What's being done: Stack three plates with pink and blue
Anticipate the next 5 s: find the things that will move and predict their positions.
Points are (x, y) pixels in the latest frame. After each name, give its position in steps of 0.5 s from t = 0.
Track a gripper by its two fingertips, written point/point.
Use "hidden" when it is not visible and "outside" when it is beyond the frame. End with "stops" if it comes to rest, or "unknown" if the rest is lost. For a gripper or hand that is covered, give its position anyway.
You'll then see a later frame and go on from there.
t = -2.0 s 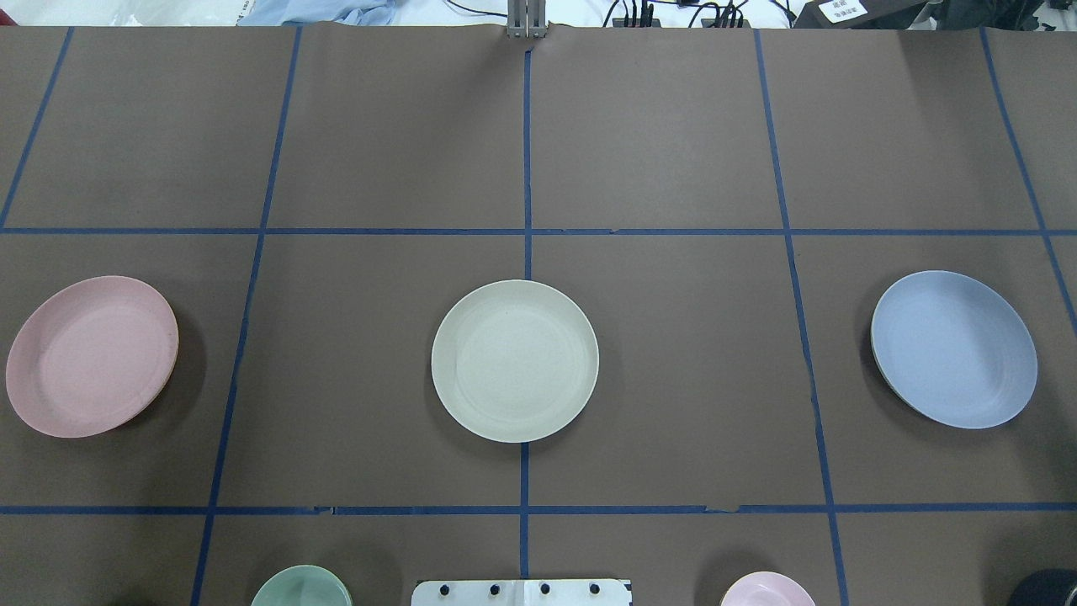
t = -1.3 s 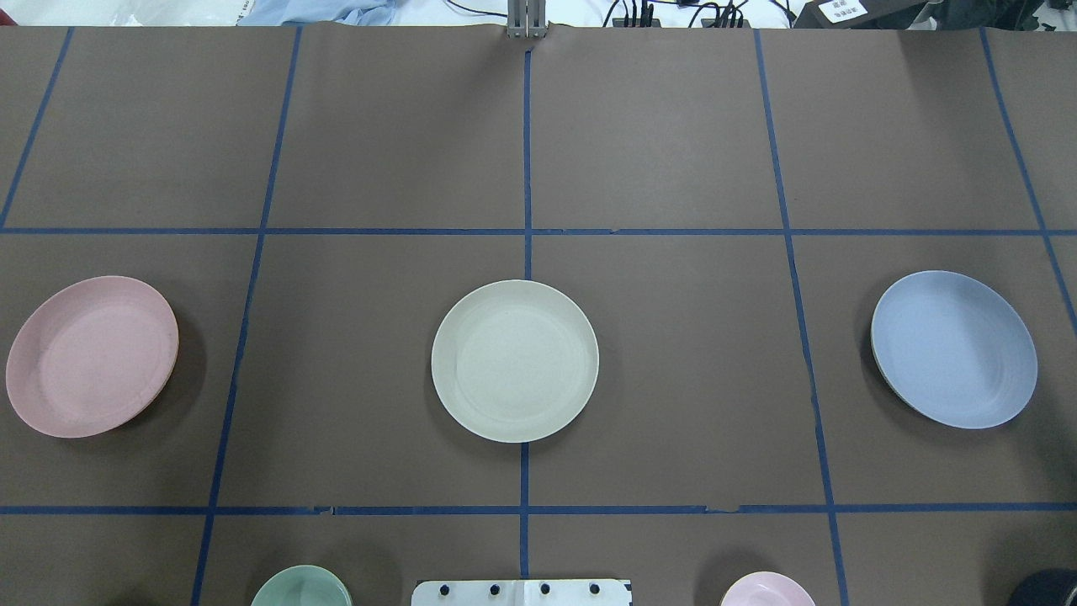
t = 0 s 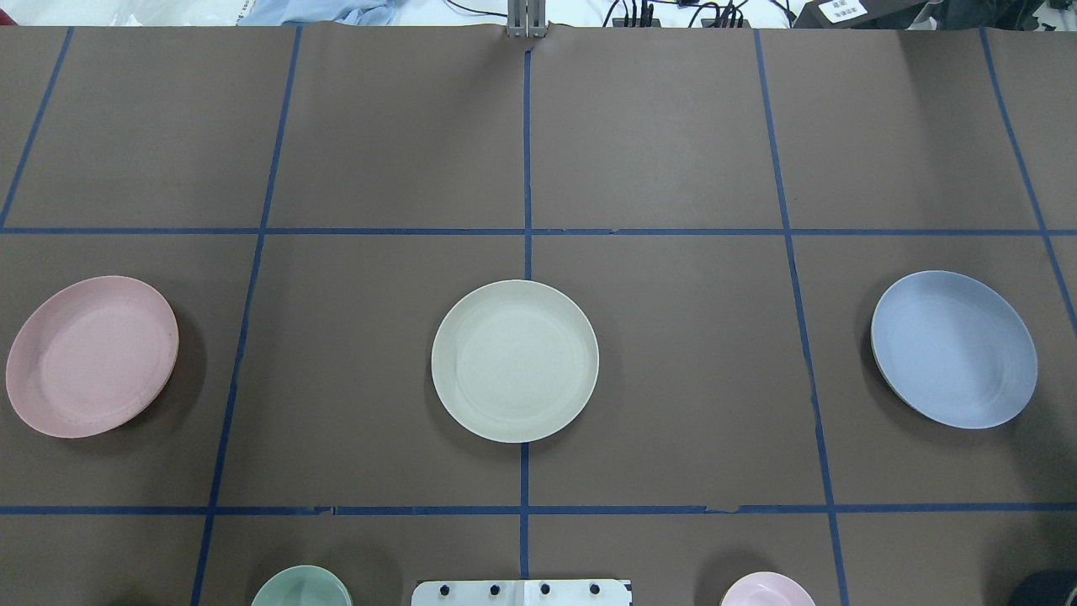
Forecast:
pink plate: (93, 357) (93, 357) (93, 357) (102, 354) (160, 333) (218, 313) (384, 301) (497, 335) (511, 348) (516, 359) (517, 360)
robot's left gripper: outside outside/(28, 303) (10, 324)/(61, 339) (37, 333)/(58, 339) (73, 334)/(76, 336) (138, 280)/(141, 281) (309, 273)/(312, 273) (425, 316)/(428, 316) (437, 338)/(441, 338) (410, 325)/(456, 327) (322, 233)/(382, 252)
robot's right gripper: outside outside outside outside outside outside outside outside outside outside (1066, 256)/outside

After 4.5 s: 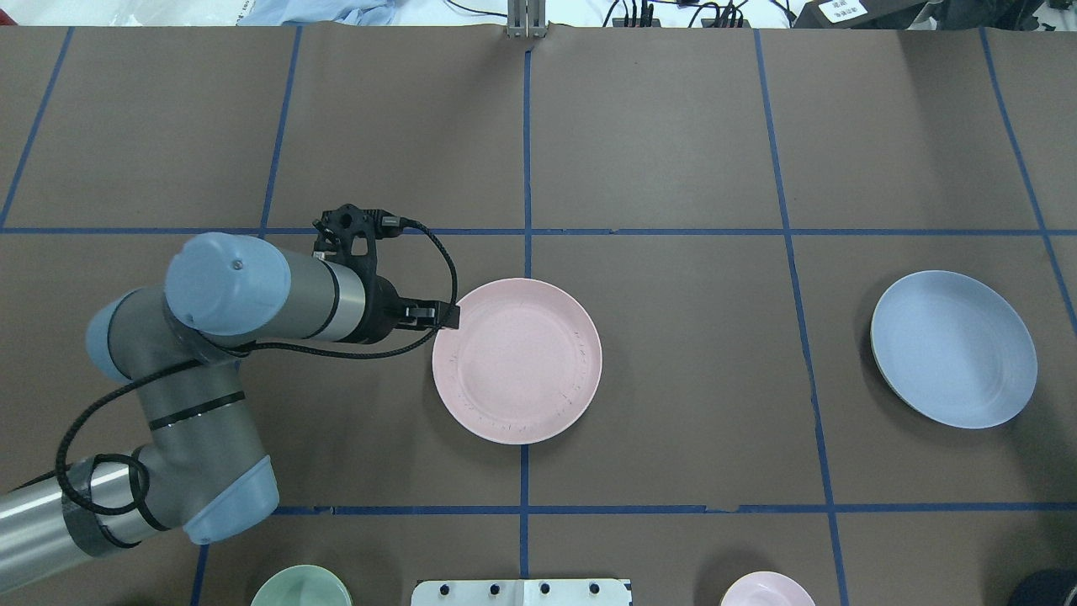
blue plate: (954, 348) (954, 348) (954, 348) (954, 348) (953, 348) (926, 331) (900, 313) (852, 297) (719, 286) (586, 275) (559, 300)
robot's left gripper: (406, 320)/(454, 323) (312, 226)/(372, 246) (124, 141)/(178, 184) (59, 137)/(112, 183) stops
robot's right gripper: outside (1063, 259)/outside (1021, 314)/outside (1003, 343)/(1058, 342) (998, 353)/(1025, 353) (993, 353)/(1013, 352) (982, 338)/(985, 338) (922, 284)/(924, 284) (805, 242)/(807, 243) (667, 282)/(669, 283) (607, 344)/(610, 344)

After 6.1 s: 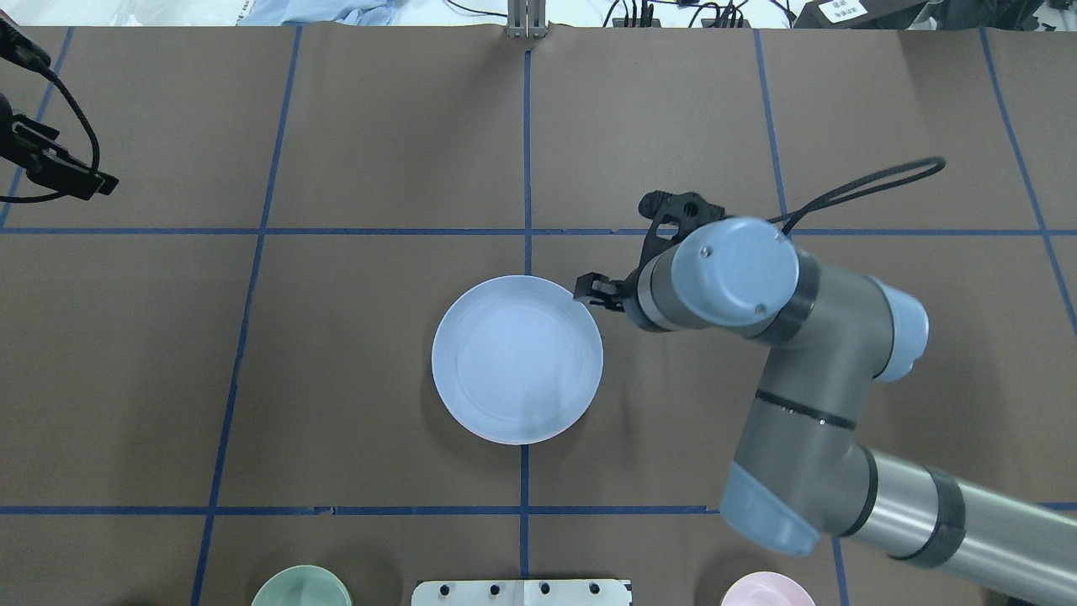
robot's left gripper: (57, 142)/(111, 186) (17, 167)/(74, 208) outside outside outside outside stops
robot's right gripper: (588, 300)/(651, 315) (720, 193)/(789, 198) (942, 164)/(1009, 149) outside outside stops

